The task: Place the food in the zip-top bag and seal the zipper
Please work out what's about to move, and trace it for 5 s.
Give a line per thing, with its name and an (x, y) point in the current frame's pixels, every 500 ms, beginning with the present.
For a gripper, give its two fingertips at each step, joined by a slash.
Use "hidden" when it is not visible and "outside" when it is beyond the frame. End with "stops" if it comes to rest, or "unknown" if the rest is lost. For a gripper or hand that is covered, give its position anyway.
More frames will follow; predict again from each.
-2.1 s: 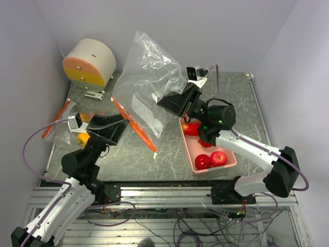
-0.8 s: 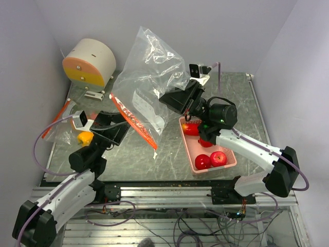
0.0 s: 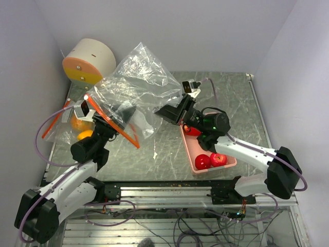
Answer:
clear zip-top bag with orange zipper: (135, 94) (131, 95) (129, 109) (126, 113) (125, 113) (127, 113) (134, 113) (142, 113) (145, 114) stops
robot's left gripper: (135, 104)/(134, 108) (129, 110)/(129, 110) (122, 114)/(122, 114) (122, 116)/(122, 116) (123, 116)/(123, 116) (124, 118)/(124, 118) (118, 119)/(121, 119) (123, 119)/(134, 120) (124, 116)/(133, 116) (132, 113)/(140, 113) (135, 113)/(141, 112)
robot's right gripper: (153, 108)/(152, 108) (185, 98)/(188, 98) (156, 124)/(165, 119) (132, 139)/(142, 132) (122, 134)/(132, 128) (133, 124)/(134, 123) (159, 117)/(159, 117) (147, 124)/(148, 124) (145, 126)/(145, 126) (143, 128)/(143, 127) (142, 128)/(143, 128)

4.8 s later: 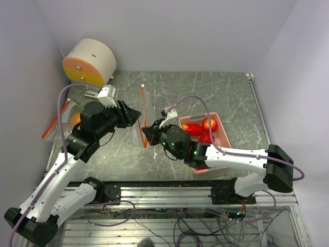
clear zip-top bag with orange zipper: (144, 116) (145, 116) (145, 116) (142, 117) (136, 117) (136, 123) (138, 126) (138, 125) (135, 124) (140, 131) (140, 133)
robot's left gripper: (133, 113)/(140, 113) (135, 113)/(142, 113) (139, 113)/(140, 113) (128, 115)/(128, 115) (112, 117)/(112, 117) (116, 125)/(117, 125) (121, 120)/(125, 120) (120, 117)/(120, 117) (117, 125)/(117, 125) (133, 129)/(133, 129) (135, 126)/(135, 126)
robot's right gripper: (142, 128)/(143, 128) (142, 128)/(143, 128) (142, 128)/(142, 128) (148, 125)/(149, 125) (159, 125)/(160, 125) (150, 139)/(151, 139) (147, 138)/(147, 138) (152, 136)/(152, 136) (154, 138)/(157, 139) (152, 131)/(161, 129) (186, 122)/(204, 126)

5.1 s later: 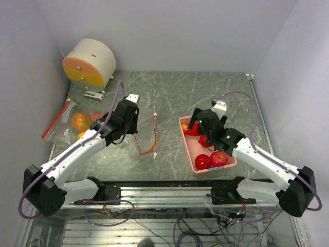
red-yellow apple: hidden (209, 125) hidden hidden (160, 130) (144, 134) (134, 135) (128, 135) stops
red pomegranate: (206, 140) (206, 140) (207, 140) (207, 139) hidden (207, 139) (207, 139) (207, 139) (207, 139) (205, 128) (160, 135)
robot's left gripper: (135, 126)/(135, 126) (135, 127)/(135, 127) (135, 127)/(135, 127) (134, 127)/(134, 127) (135, 127)/(135, 127) (139, 127)/(139, 127) stops
robot's right gripper: (191, 121)/(209, 126) (203, 118)/(219, 126) (202, 121)/(218, 128) (206, 121)/(218, 128) (158, 130)/(169, 126) (142, 137)/(153, 132) (145, 127)/(162, 123) (190, 119)/(208, 124) (200, 138)/(216, 143) (199, 130)/(211, 134) (149, 141)/(154, 137)

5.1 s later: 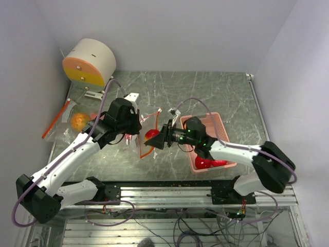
clear zip-top bag with orange zipper: (142, 132) (140, 131) (139, 134) (138, 137) (139, 137) stops
red pomegranate: (152, 137) (149, 126) (144, 133) (139, 140) stops
red-yellow mango: (194, 129) (194, 129) (194, 129) (194, 129) (193, 130) (192, 130) (190, 130) (187, 130) (188, 135) (189, 142) (192, 137)
robot's right gripper: (147, 142)/(152, 138) (136, 123)/(151, 120) (161, 128)/(179, 125) (195, 125)/(212, 130) (191, 122)/(206, 125) (192, 133)/(205, 136) (189, 130)/(205, 130) (184, 134)/(195, 132) (183, 130)/(198, 127) (181, 135)/(195, 133) (186, 130)/(195, 128)

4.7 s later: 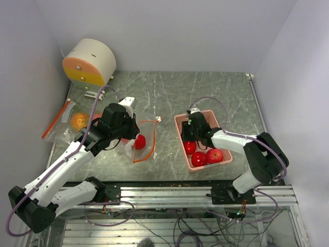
clear zip-top bag with orange zipper: (138, 139) (138, 139) (139, 139) (137, 136) (137, 136) (145, 137) (148, 133) (147, 135) (148, 136) (146, 135) (145, 135)
red-yellow apple: (126, 137) (126, 137) (126, 137) (124, 141) (124, 143) (138, 139) (146, 141) stops
red pomegranate: (138, 142) (138, 142) (138, 142) (141, 138) (142, 137) (144, 137) (153, 133) (146, 128) (146, 131) stops
red-yellow mango: (190, 144) (187, 136) (154, 146) (148, 139) (146, 139) (149, 144) (148, 146) (143, 147) stops
robot's left gripper: (139, 131)/(139, 131) (139, 131)/(139, 131) (140, 131)/(140, 131) (139, 131)/(139, 131) (138, 131)/(138, 131) (139, 124)/(139, 124) (137, 123)/(137, 123) (126, 127)/(126, 127) (133, 134)/(133, 134) (133, 129)/(133, 129) (134, 130)/(134, 130)
robot's right gripper: (183, 136)/(190, 135) (178, 122)/(187, 120) (143, 139)/(147, 134) (143, 127)/(150, 127) (134, 124)/(151, 123) (150, 126)/(167, 123) (161, 134)/(161, 134) (164, 124)/(165, 124) (168, 133)/(184, 127) (193, 153)/(212, 154) (192, 159)/(209, 160)

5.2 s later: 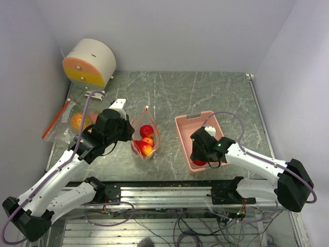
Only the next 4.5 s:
dark red apple: (199, 158) (175, 134) (147, 130) (149, 131) (150, 133) (151, 137) (150, 136) (151, 137) stops
bright red apple: hidden (217, 153) (217, 153) (217, 153) (217, 153) (217, 153) (200, 149) (163, 141) (151, 141) (152, 144)
robot's right gripper: (194, 157)/(206, 158) (158, 135)/(168, 131) (139, 131)/(156, 125) (170, 131)/(189, 130) (205, 149)/(224, 155) (206, 152)/(224, 158) (201, 147)/(217, 150) (153, 141)/(167, 136) (139, 138)/(156, 131) (152, 121)/(172, 120)

